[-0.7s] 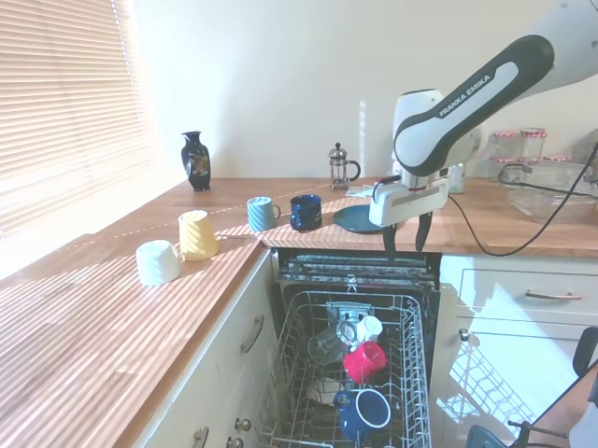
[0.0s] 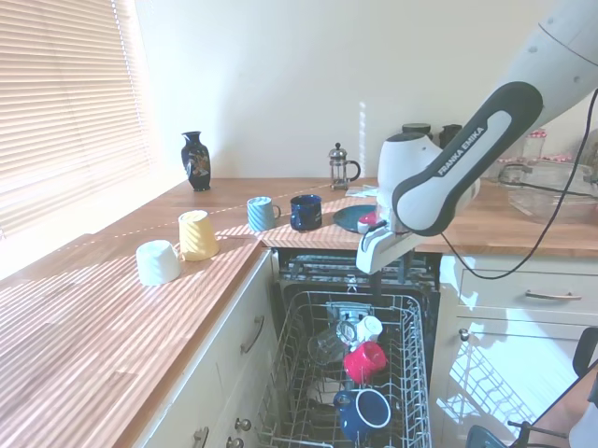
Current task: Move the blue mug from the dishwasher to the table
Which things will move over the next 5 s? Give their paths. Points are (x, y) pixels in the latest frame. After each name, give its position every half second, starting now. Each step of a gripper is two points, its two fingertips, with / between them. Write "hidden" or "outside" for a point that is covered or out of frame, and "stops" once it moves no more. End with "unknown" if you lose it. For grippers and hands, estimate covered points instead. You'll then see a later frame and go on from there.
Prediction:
blue mug with white rim: (363, 413) (363, 413) (363, 413) (363, 413) (363, 413) (365, 414) (366, 414) (368, 415) (369, 414) (370, 411) (370, 403)
robot gripper: (377, 301)/(403, 283) (362, 340)/(380, 318) (346, 382)/(359, 357) (339, 413)/(353, 386) (343, 419)/(356, 392) (344, 422)/(359, 395) (346, 419)/(358, 400) (349, 413)/(353, 405) (350, 410)/(353, 406) (350, 408)/(353, 403) (350, 399)/(353, 394)

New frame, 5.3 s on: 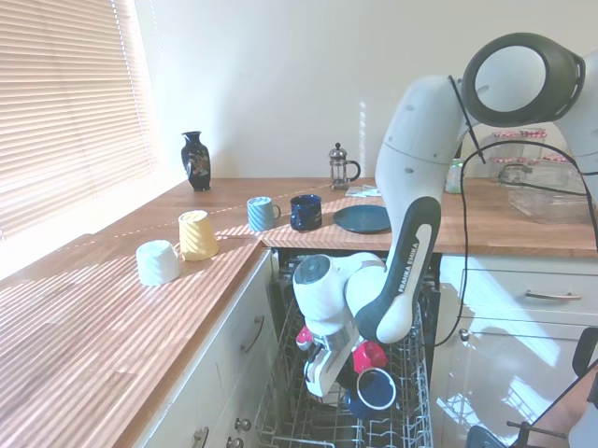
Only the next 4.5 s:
blue mug with white rim: (369, 393) (387, 337) (404, 281) (420, 242) (435, 217) (441, 211) (447, 209) stops
robot gripper: (349, 388)/(352, 384) (366, 333)/(370, 329) (384, 278)/(388, 274) (400, 238)/(404, 235) (415, 214)/(420, 212) (422, 207)/(426, 205) (428, 205)/(433, 203) (429, 207)/(436, 204) (430, 209)/(440, 204) (431, 210)/(442, 204)

